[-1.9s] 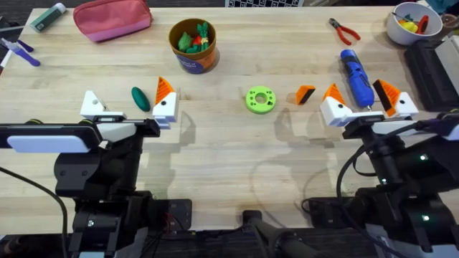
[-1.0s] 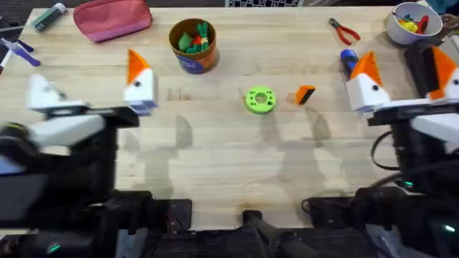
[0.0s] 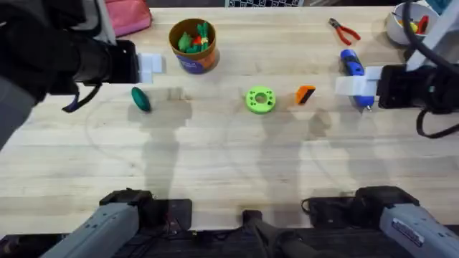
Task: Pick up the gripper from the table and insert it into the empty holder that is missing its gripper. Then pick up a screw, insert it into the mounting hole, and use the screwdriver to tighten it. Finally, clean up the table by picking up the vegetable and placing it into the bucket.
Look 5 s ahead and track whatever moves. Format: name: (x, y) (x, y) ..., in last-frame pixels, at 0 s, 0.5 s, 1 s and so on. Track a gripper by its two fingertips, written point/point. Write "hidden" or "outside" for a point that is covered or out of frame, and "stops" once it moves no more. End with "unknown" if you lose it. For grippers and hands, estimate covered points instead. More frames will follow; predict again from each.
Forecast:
left gripper: (61, 70)/(152, 63) (65, 73)/(154, 65) (83, 85)/(151, 76) (101, 94)/(156, 82) (112, 102)/(162, 91) (125, 98)/(153, 95) (131, 96)/(149, 96) (118, 80)/(140, 82) (84, 75)/(146, 59) (83, 72)/(150, 62) (80, 50)/(161, 50)

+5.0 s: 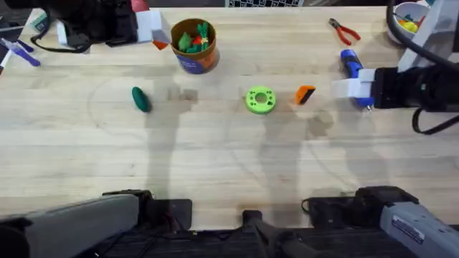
left gripper: (80, 50)/(161, 50) (83, 39)/(166, 42) (98, 17)/(182, 18) (100, 5)/(188, 7) (94, 23)/(186, 37) (118, 47)/(197, 75) (140, 76)/(210, 103) (162, 81)/(224, 124) (177, 97)/(229, 135) (183, 100)/(232, 145) (189, 105)/(235, 156)

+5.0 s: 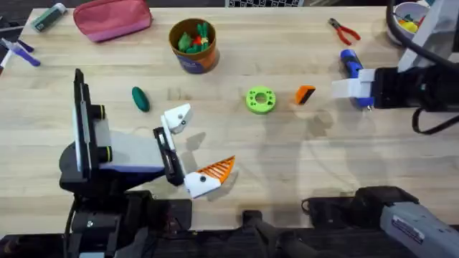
right gripper: (344, 88)/(396, 87) (344, 88)/(396, 87) (344, 88)/(396, 87) (344, 88)/(396, 87) (337, 89)/(388, 87) (322, 91)/(368, 89) (305, 93)/(345, 90) (292, 95)/(325, 92) (294, 95)/(321, 93) (296, 96)/(316, 94) (300, 96)/(310, 95)

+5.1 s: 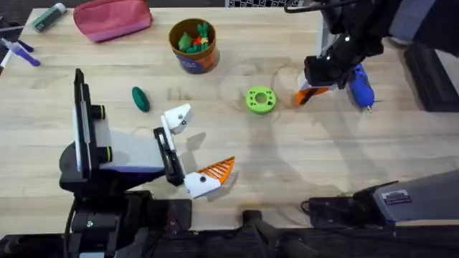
orange and black spare gripper finger: (306, 95) (309, 95) (312, 74) (295, 61) (252, 87) (222, 112) (224, 108) (226, 111) (227, 114) (217, 117) (212, 115)
right gripper: (301, 96)/(309, 95) (305, 96)/(313, 96) (308, 72)/(316, 75) (291, 57)/(297, 63) (253, 84)/(257, 90) (227, 108)/(229, 113) (230, 104)/(233, 110) (231, 106)/(234, 113) (232, 109)/(234, 116) (222, 111)/(224, 117) (217, 110)/(219, 116)

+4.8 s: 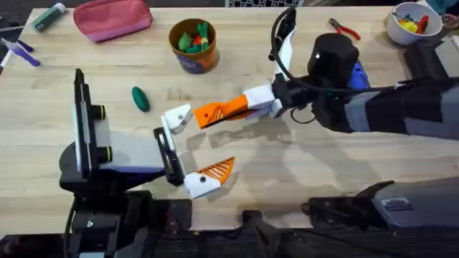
orange and black spare gripper finger: (213, 115) (211, 117) (207, 121) (205, 124) (204, 122) (203, 119) (201, 118) (196, 118) (192, 119) stops
right gripper: (217, 109)/(220, 115) (215, 111)/(218, 117) (212, 116)/(215, 122) (210, 117)/(213, 124) (210, 115)/(213, 122) (210, 112)/(212, 119) (206, 111)/(209, 118) (202, 111)/(205, 118) (198, 112)/(201, 119) stops

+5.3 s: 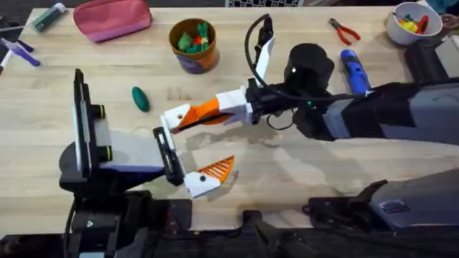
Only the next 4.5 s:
right gripper: (195, 112)/(198, 119) (195, 112)/(198, 119) (195, 112)/(198, 119) (195, 112)/(198, 119) (195, 112)/(198, 119) (195, 111)/(199, 119) (192, 108)/(202, 122) (192, 105)/(207, 124) (209, 102)/(230, 118) (240, 81)/(275, 87)

